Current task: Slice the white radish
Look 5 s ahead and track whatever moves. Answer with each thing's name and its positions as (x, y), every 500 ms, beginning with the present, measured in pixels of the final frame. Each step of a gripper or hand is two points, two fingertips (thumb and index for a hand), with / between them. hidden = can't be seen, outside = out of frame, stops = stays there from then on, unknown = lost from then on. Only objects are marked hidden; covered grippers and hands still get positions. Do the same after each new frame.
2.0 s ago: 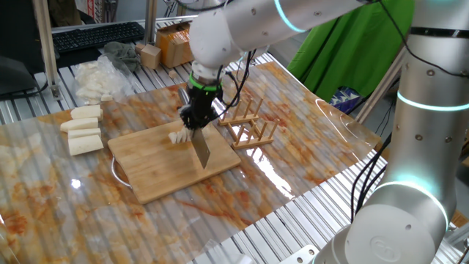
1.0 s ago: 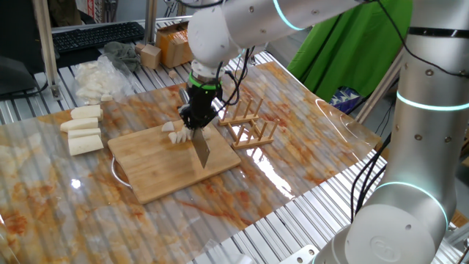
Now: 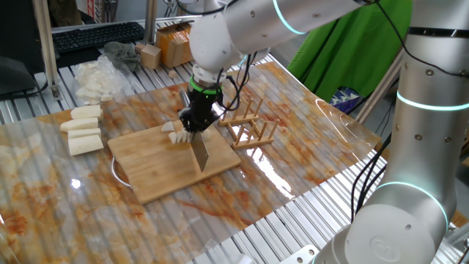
steel cleaver: (196, 138) (195, 140) (194, 138) (197, 132) (201, 129) (203, 130) (201, 132) (199, 136) stops
gripper: (191, 139)/(191, 139) (191, 140)/(192, 139) (191, 140)/(191, 140) (192, 135)/(192, 135) (197, 130)/(197, 130) (198, 131)/(199, 130) (197, 132)/(198, 132) (194, 139)/(194, 139) stops

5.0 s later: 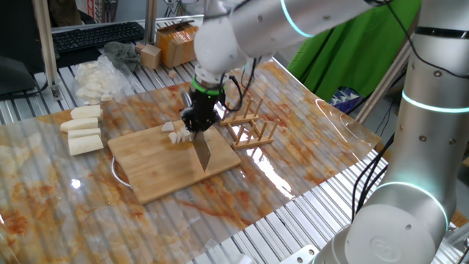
steel cleaver: (197, 138) (199, 133) (203, 130) (204, 130) (205, 130) (204, 131) (202, 137) (201, 138) (203, 135) (206, 132) (209, 130)
white radish slice: (192, 136) (193, 138) (194, 158) stops
gripper: (193, 138)/(193, 138) (196, 133)/(196, 133) (199, 131)/(199, 131) (201, 130)/(202, 130) (201, 131)/(201, 131) (200, 131)/(200, 131) (197, 139)/(197, 139) (196, 139)/(196, 139) (199, 134)/(199, 134) (203, 131)/(203, 130) (203, 130)/(204, 130)

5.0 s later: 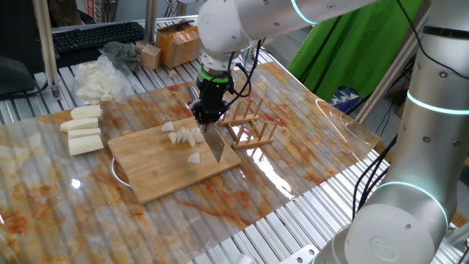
gripper: (203, 131)/(204, 131) (203, 132)/(204, 132) (200, 138)/(201, 138) (200, 138)/(201, 138) (199, 140)/(200, 140) (198, 139)/(198, 139) (201, 135)/(201, 135) (203, 132)/(204, 132) (206, 132)/(206, 132) (206, 133)/(206, 133) (202, 140)/(202, 140)

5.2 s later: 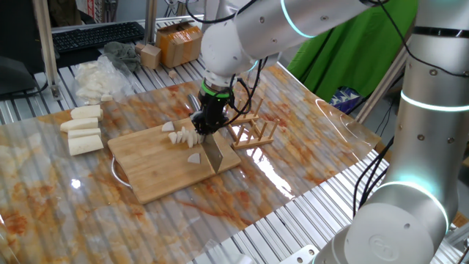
steel cleaver: (207, 140) (206, 137) (210, 135) (213, 133) (214, 133) (213, 135) (212, 137) (211, 139) (212, 137) (214, 133) (216, 133)
gripper: (202, 140)/(202, 140) (201, 138)/(202, 138) (205, 134)/(205, 134) (208, 132)/(209, 132) (209, 133)/(209, 133) (206, 138)/(207, 138) (206, 139)/(206, 139) (206, 140)/(206, 140) (207, 137)/(207, 137) (209, 134)/(210, 134) (211, 133)/(212, 133)

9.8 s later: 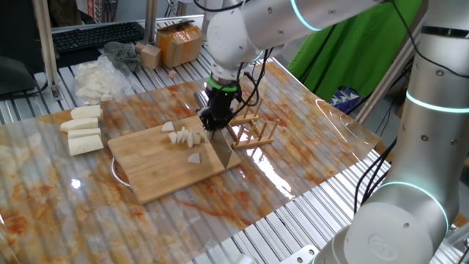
steel cleaver: (216, 136) (213, 140) (210, 139) (208, 139) (208, 139) (209, 137) (211, 131) (212, 126) (210, 119) (208, 114) (206, 111)
human hand: outside outside outside outside outside outside outside outside outside (141, 49)/(151, 58) (180, 79)/(188, 94)
gripper: (210, 137)/(211, 137) (208, 140)/(208, 140) (204, 139)/(204, 139) (204, 139)/(204, 139) (202, 137)/(207, 137) (205, 138)/(205, 137) (207, 131)/(207, 131) (206, 122)/(206, 122) (205, 118)/(205, 118) (205, 111)/(205, 111) (205, 109)/(205, 109)

